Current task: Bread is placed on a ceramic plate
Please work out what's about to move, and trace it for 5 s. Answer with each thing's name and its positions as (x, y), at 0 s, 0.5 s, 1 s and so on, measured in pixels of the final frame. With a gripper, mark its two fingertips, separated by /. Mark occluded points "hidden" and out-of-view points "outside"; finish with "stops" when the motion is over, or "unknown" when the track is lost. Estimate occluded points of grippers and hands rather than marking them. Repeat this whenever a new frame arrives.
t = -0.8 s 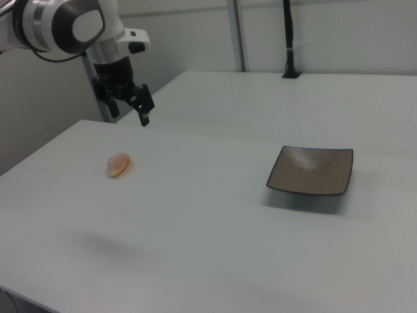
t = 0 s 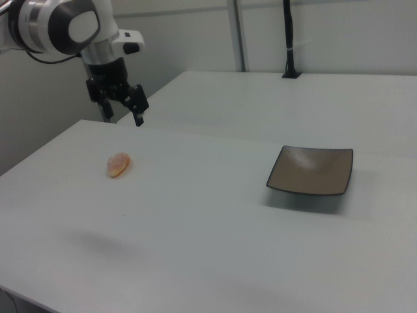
bread roll: (119, 165) (119, 165) (119, 165) (119, 165) (119, 165) (119, 165) (119, 165) (119, 164) (119, 155) (117, 127) (124, 114)
gripper: (139, 124)/(112, 117) (125, 113)/(98, 108) (109, 105)/(84, 99) (111, 117)/(89, 114) (117, 130)/(95, 127) (124, 149)/(102, 146) (129, 162)/(109, 160) (128, 165)/(114, 164) (124, 155)/(119, 155) (120, 128)/(115, 127) (123, 114)/(118, 114)

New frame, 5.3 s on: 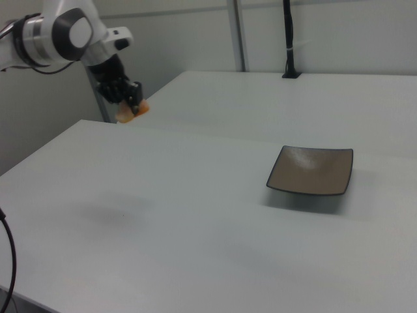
bread roll: (132, 110) (186, 122) (233, 134) (259, 145) (284, 156) (303, 165) (304, 169) stops
gripper: (138, 114)/(133, 113) (191, 125)/(185, 125) (247, 134)/(239, 135) (292, 145)/(285, 146) (308, 156)/(301, 156) (312, 166)/(301, 166) (318, 164)/(289, 164) (303, 128)/(274, 130) (264, 110)/(232, 108) (191, 114)/(163, 104) (132, 117)/(110, 107)

